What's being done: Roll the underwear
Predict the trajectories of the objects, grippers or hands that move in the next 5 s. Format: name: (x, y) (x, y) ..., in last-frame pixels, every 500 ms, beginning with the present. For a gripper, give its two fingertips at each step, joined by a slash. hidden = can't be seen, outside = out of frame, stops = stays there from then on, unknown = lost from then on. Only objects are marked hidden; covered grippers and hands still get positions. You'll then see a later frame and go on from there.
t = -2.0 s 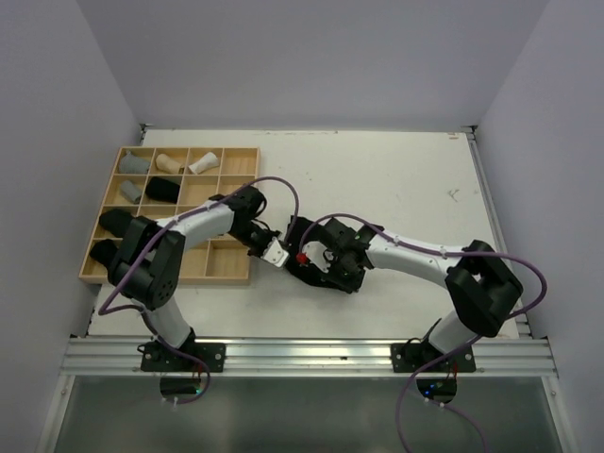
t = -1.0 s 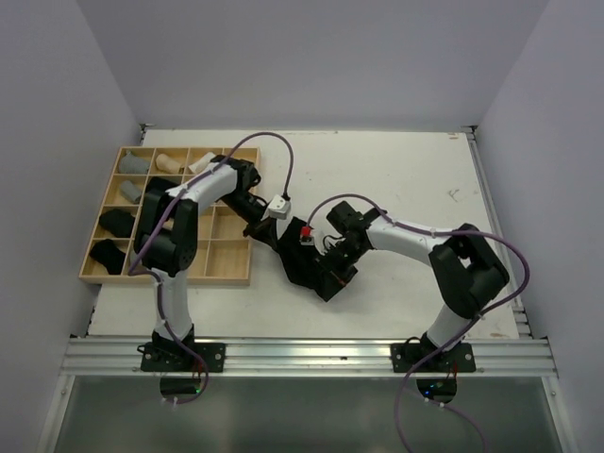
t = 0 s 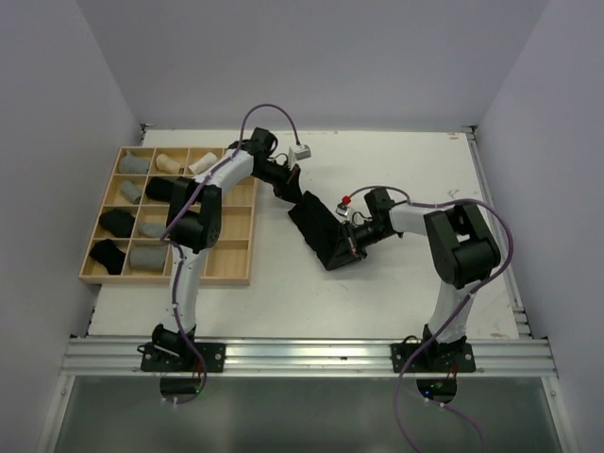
black underwear: (321, 230) (328, 220) (337, 213) (330, 207) (330, 207) (318, 216) (306, 228) stops
robot's left gripper: (305, 203)/(305, 203) (309, 198)/(311, 201) (296, 175)/(306, 187) (280, 193)/(296, 208) (276, 194)/(292, 212) (272, 209)/(289, 226) (275, 217)/(291, 233) (270, 193)/(288, 215) (273, 222)/(290, 238) (277, 236)/(293, 246) (281, 243)/(294, 250)
robot's right gripper: (328, 267)/(329, 267) (336, 250)/(337, 250) (348, 240)/(348, 240) (358, 231)/(363, 234) (370, 185)/(373, 186) (342, 228)/(342, 228) (318, 266)/(318, 266) (329, 223)/(341, 222) (322, 242)/(335, 243) (314, 247)/(328, 250) (314, 249)/(322, 251)

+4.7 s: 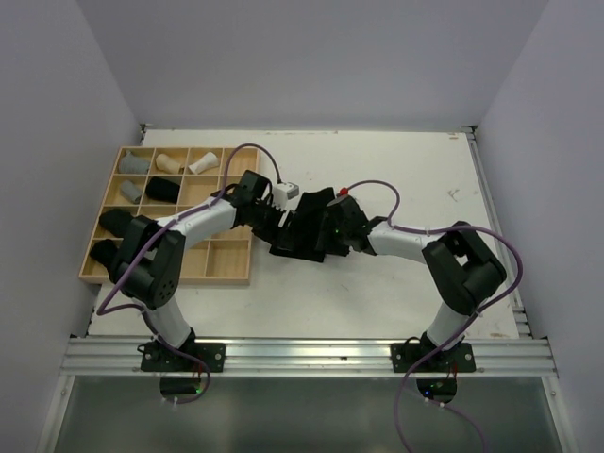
robot's left gripper: (278, 239)/(292, 248) (279, 243)/(293, 250) (268, 237)/(283, 246) (265, 248)/(275, 253) (274, 245)/(274, 245) (282, 244)/(282, 244) (289, 249)/(295, 253) (283, 245)/(292, 251) (285, 243)/(290, 247) stops
robot's right gripper: (313, 247)/(324, 250) (313, 250)/(321, 252) (313, 251)/(320, 253) (311, 251)/(318, 253) (310, 251)/(318, 253) (309, 251)/(316, 253) (307, 251)/(315, 253) stops

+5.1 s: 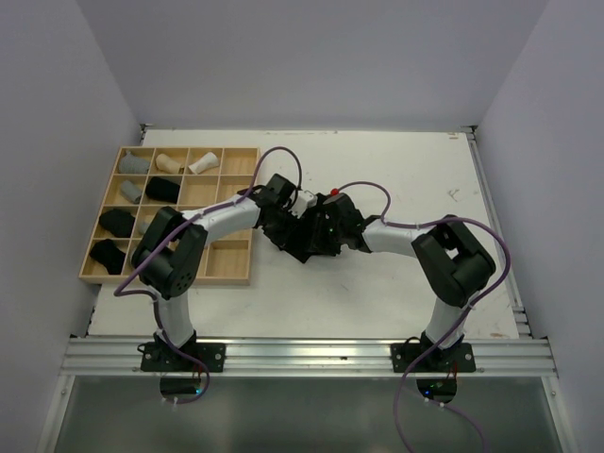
robot's left gripper: (284, 243)/(287, 245) (284, 243)/(284, 243) (292, 243)/(292, 243) (306, 251)/(306, 251) (307, 255)/(307, 255) (307, 254)/(307, 254) (305, 254)/(305, 254) (304, 254)/(304, 254) (301, 250)/(301, 250) (303, 248)/(303, 248) (305, 254)/(305, 254)
robot's right gripper: (304, 250)/(311, 252) (303, 250)/(310, 252) (304, 250)/(310, 252) (304, 251)/(309, 253) (312, 253)/(321, 256) (321, 256)/(324, 257) (318, 251)/(322, 252) (314, 249)/(317, 250) (313, 249)/(316, 250) (312, 250)/(315, 251) (322, 248)/(326, 250)

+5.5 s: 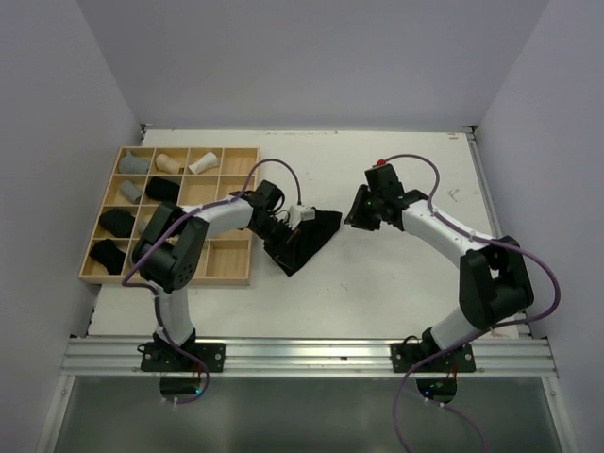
robot's right gripper: (346, 221)/(352, 224) (329, 236)/(334, 238) (324, 230)/(331, 232) (326, 234)/(332, 235) (332, 233)/(332, 233) (340, 227)/(340, 227) (339, 221)/(346, 222) (332, 219)/(341, 222) (328, 226)/(337, 230) (330, 233)/(333, 234) (334, 227)/(334, 227)

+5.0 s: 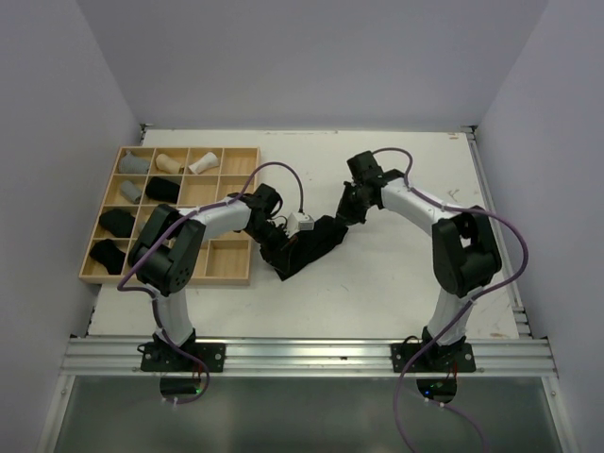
black underwear: (306, 244) (308, 246) (309, 247) (306, 252) (302, 250) (305, 234) (313, 222) (317, 225) (320, 232) (322, 239) (319, 246)
robot's left gripper: (286, 273)/(286, 273) (286, 273)/(286, 273) (286, 273)/(286, 273) (283, 276)/(284, 277) (281, 277)/(282, 282) (283, 241)/(286, 260) (261, 178)/(280, 201) (249, 157)/(273, 175) (254, 173)/(272, 189) (265, 187)/(278, 203) (266, 188)/(279, 204)
robot's right gripper: (335, 224)/(335, 224) (344, 233)/(344, 233) (343, 225)/(352, 228) (319, 232)/(325, 234) (314, 238)/(321, 241) (306, 221)/(315, 219) (307, 188)/(328, 180) (289, 212)/(307, 221) (293, 231)/(307, 241) (298, 210)/(312, 215) (292, 247)/(304, 261)

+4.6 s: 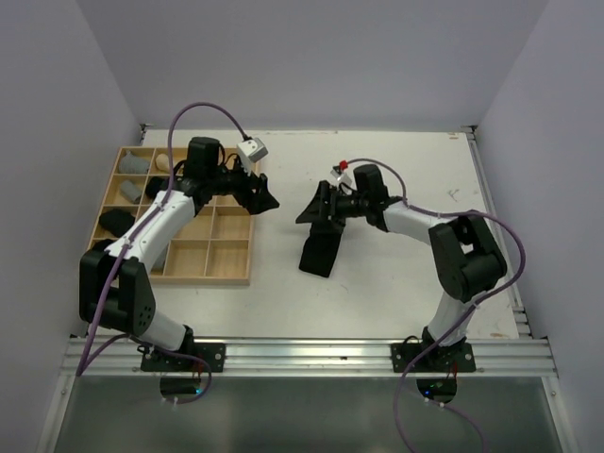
black underwear: (323, 241) (319, 246) (318, 248) (317, 247) (317, 246) (316, 247) (314, 248) (314, 249) (315, 247) (312, 262) (309, 265)
robot's left gripper: (265, 187)/(278, 204) (265, 188)/(278, 204) (266, 188)/(277, 206) (265, 189)/(277, 206) (271, 223)/(272, 244) (295, 260)/(289, 280) (307, 269)/(300, 287) (304, 272)/(298, 289) (306, 274)/(304, 278) (298, 290)/(298, 290) (297, 285)/(297, 285)
robot's right gripper: (297, 222)/(310, 230) (292, 247)/(301, 260) (294, 210)/(304, 220) (301, 214)/(310, 226) (301, 194)/(310, 202) (303, 266)/(308, 269) (300, 260)/(305, 263) (304, 261)/(309, 263) (303, 264)/(308, 267) (327, 215)/(344, 220) (346, 236)/(369, 230)

